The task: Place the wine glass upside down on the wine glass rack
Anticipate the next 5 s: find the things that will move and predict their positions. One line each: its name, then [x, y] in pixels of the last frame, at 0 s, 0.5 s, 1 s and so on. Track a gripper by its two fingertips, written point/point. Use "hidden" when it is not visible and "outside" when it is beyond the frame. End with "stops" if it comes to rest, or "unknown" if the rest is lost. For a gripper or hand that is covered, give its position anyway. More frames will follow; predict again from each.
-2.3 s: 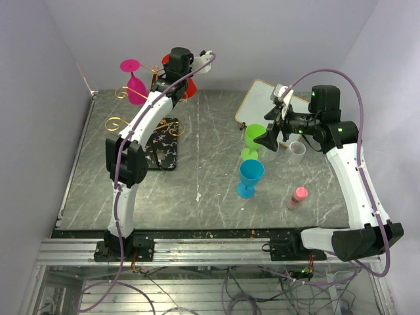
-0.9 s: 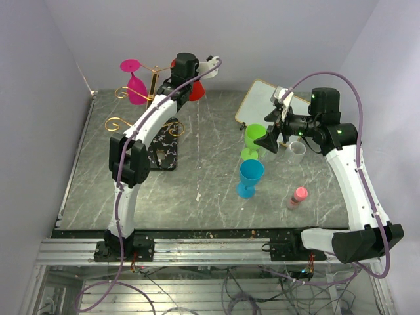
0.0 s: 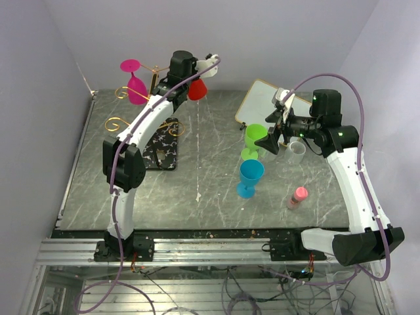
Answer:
red wine glass: [193, 83] [191, 87] [185, 90] stops
green wine glass: [253, 140] [253, 140] [253, 140] [253, 140] [253, 140] [253, 140] [253, 140] [253, 140] [253, 140] [253, 141] [243, 121]
robot's left gripper: [182, 64]/[182, 64] [179, 69]/[179, 69] [177, 69]/[178, 72] [176, 69]/[178, 75] [170, 70]/[175, 80] [162, 70]/[169, 81] [148, 70]/[168, 88] [150, 89]/[169, 108] [150, 92]/[170, 111] [150, 92]/[169, 111] [145, 93]/[166, 109]
robot's right gripper: [255, 142]/[265, 120] [255, 143]/[265, 120] [255, 143]/[265, 121] [255, 143]/[265, 121] [255, 143]/[265, 121] [256, 144]/[268, 122] [259, 141]/[274, 125] [261, 128]/[274, 121] [262, 130]/[267, 127] [261, 132]/[263, 131] [252, 111]/[253, 110]

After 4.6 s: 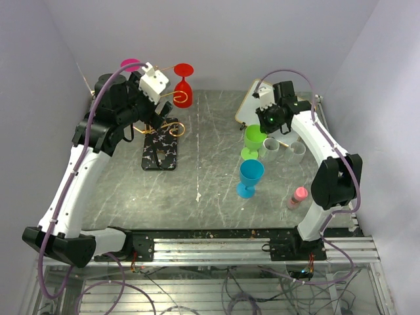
green wine glass: [253, 141] [242, 117] [241, 95] [221, 97] [219, 100] [219, 101] [216, 103] [201, 96] [162, 77] [113, 69] [111, 86]
robot's left gripper: [150, 92]/[169, 111] [144, 93]/[166, 108] [150, 94]/[169, 102] [175, 98]/[187, 101] [189, 102]/[194, 103] [192, 107]/[194, 107] [195, 107]/[195, 107] [176, 98]/[176, 98] [133, 75]/[133, 75] [72, 70]/[72, 70] [43, 80]/[43, 80]
robot's right gripper: [261, 131]/[262, 131] [251, 108]/[252, 107] [253, 85]/[254, 84] [233, 83]/[234, 82] [230, 87]/[230, 86] [230, 88]/[230, 87] [230, 91]/[232, 87] [229, 103]/[240, 81] [240, 106]/[252, 83] [246, 120]/[262, 101] [247, 118]/[265, 101]

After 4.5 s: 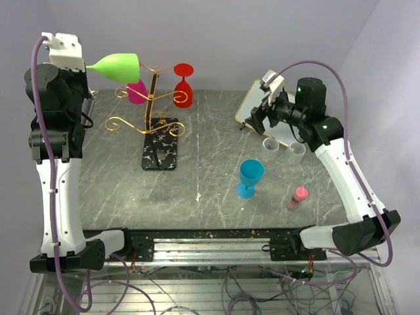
green wine glass: [113, 68] [111, 85] [109, 102] [113, 118] [131, 121] [139, 116] [139, 110] [132, 104] [129, 101] stops
robot's left gripper: [75, 70]/[75, 70] [43, 79]/[43, 79] [66, 91]/[66, 91] [95, 96]/[95, 96] [122, 99]/[122, 99] [134, 96]/[134, 96] [130, 88]/[130, 88] [123, 84]/[123, 84] [118, 82]/[118, 82] stops
robot's right gripper: [246, 119]/[262, 100] [247, 118]/[265, 101] [248, 120]/[265, 103] [249, 120]/[266, 103] [250, 120]/[267, 103] [252, 119]/[270, 103] [254, 119]/[271, 104] stops

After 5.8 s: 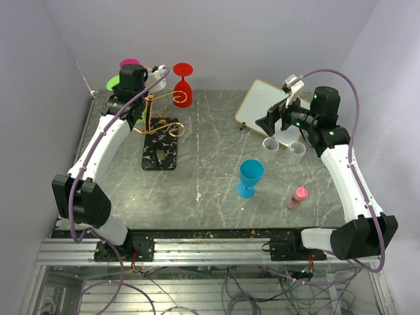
green wine glass: [129, 104] [129, 108] [127, 110] [124, 109] [123, 112] [125, 116] [126, 118] [126, 116] stops
robot's left gripper: [118, 86]/[118, 86] [119, 92]/[119, 92] [118, 90]/[118, 90] [113, 91]/[113, 91] [115, 92]/[115, 92] [121, 96]/[122, 97] [123, 99]/[125, 102] [124, 100]/[128, 108] [121, 90]/[140, 110] [134, 94]/[155, 112] [136, 96]/[157, 113]
robot's right gripper: [256, 121]/[273, 106] [257, 121]/[275, 106] [258, 120]/[275, 105] [259, 120]/[276, 106] [259, 121]/[276, 106] [260, 120]/[277, 106] [260, 120]/[277, 106] [260, 120]/[277, 106] [262, 127]/[277, 108] [249, 163]/[254, 144] [251, 167]/[253, 156]

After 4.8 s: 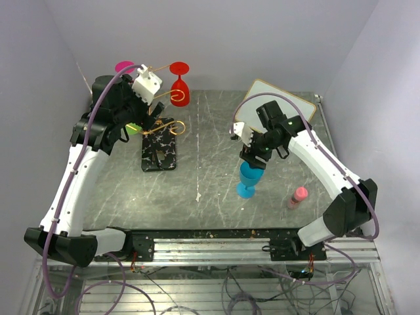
blue wine glass: [250, 177] [251, 178] [242, 155] [233, 113] [225, 95] [221, 91] [220, 93] [218, 96] [211, 99] [200, 102] [197, 113]
robot's left gripper: [136, 95]/[156, 113] [138, 99]/[158, 117] [136, 101]/[156, 118] [143, 94]/[165, 108] [172, 92]/[188, 96] [187, 97]/[196, 98] [194, 101]/[196, 101] [195, 103]/[195, 103] [187, 100]/[187, 100] [171, 97]/[171, 97] [171, 100]/[171, 100]
robot's right gripper: [251, 167]/[254, 153] [252, 165]/[252, 163] [245, 150]/[245, 149] [243, 98]/[244, 97] [241, 78]/[242, 77] [236, 81]/[237, 80] [235, 83]/[235, 82] [234, 85]/[235, 84] [234, 94]/[242, 78] [256, 93]/[270, 72] [269, 91]/[287, 77]

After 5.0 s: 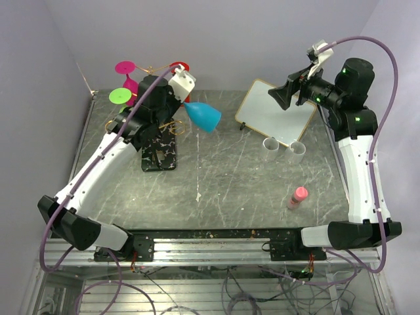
blue wine glass: [197, 114] [190, 117] [185, 119] [181, 117] [178, 113] [178, 108] [182, 105] [187, 107] [190, 111] [187, 113] [186, 115]
robot's left gripper: [171, 101]/[171, 101] [167, 104]/[167, 104] [164, 104]/[164, 104] [162, 103]/[162, 103] [162, 94]/[162, 94] [161, 92]/[161, 92] [166, 89]/[166, 89] [174, 91]/[174, 91] [178, 95]/[178, 95] [176, 96]/[176, 96] [174, 98]/[174, 98]

